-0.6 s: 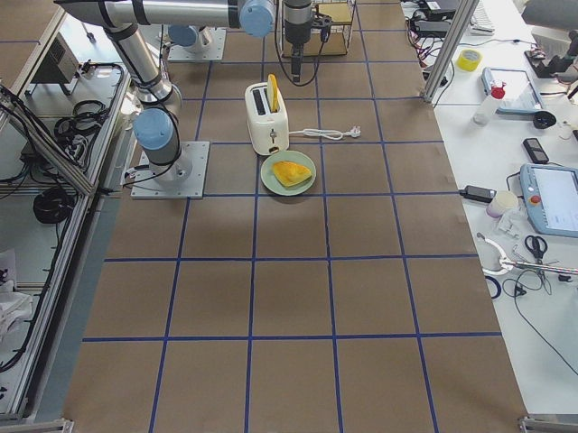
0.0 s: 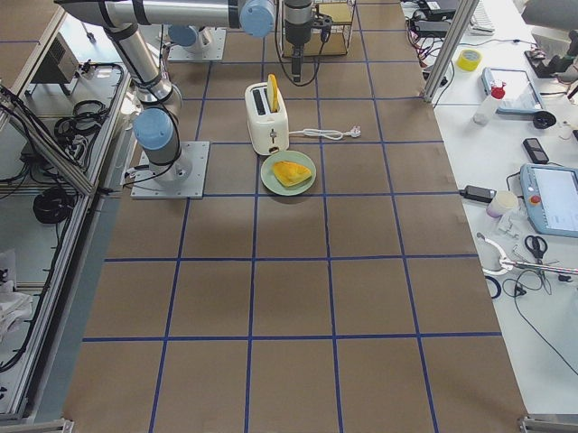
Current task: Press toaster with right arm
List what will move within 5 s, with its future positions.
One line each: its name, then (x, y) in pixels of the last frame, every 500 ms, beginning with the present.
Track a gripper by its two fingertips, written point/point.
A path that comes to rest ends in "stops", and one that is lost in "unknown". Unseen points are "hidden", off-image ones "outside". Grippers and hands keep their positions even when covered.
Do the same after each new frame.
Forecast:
black robot gripper: (295, 81)/(297, 81) (296, 82)/(297, 82) (296, 82)/(298, 82) (296, 83)/(298, 83) (298, 86)/(299, 86) (299, 88)/(300, 88) (302, 93)/(304, 93) (296, 102)/(299, 102) (289, 112)/(292, 112) (282, 123)/(284, 123) (274, 135)/(276, 135)

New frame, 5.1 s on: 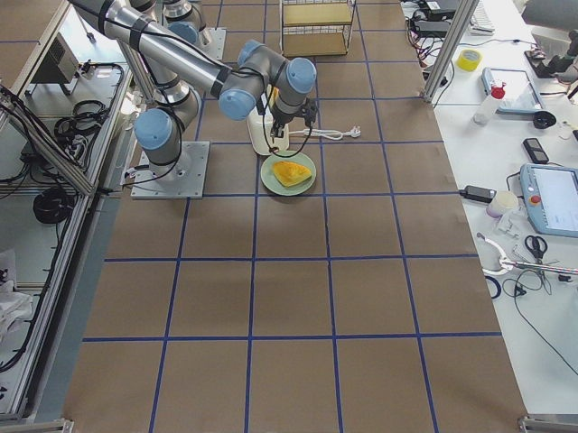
black robot gripper: (273, 136)/(275, 136) (271, 136)/(273, 136) (270, 136)/(272, 136) (271, 138)/(272, 138) (271, 141)/(273, 141) (272, 142)/(273, 142) (272, 144)/(274, 144) (273, 145)/(275, 145) (280, 140)/(282, 140) (287, 134)/(289, 134) (293, 127)/(296, 127)

